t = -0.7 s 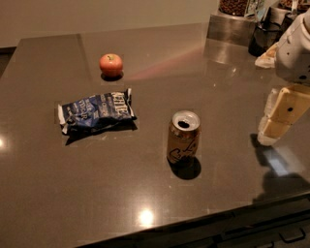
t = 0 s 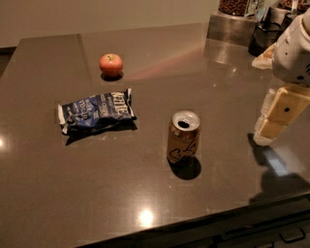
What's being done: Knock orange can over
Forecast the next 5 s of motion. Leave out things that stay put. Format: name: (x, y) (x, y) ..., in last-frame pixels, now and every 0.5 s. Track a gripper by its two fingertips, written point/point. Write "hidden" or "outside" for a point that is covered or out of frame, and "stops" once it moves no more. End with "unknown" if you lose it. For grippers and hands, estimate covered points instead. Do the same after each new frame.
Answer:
orange soda can: (184, 139) (184, 139) (184, 139) (184, 139) (184, 139) (184, 139) (185, 135) (190, 128) (202, 114) (214, 114) (223, 116)
robot gripper: (253, 64)/(260, 142) (237, 75)/(244, 149) (222, 86)/(228, 156) (208, 96)/(212, 166) (195, 99)/(195, 170) (184, 103)/(183, 166) (178, 107)/(176, 152) (180, 104)/(179, 136) (190, 92)/(190, 123) (200, 94)/(203, 124) (207, 99)/(213, 129)

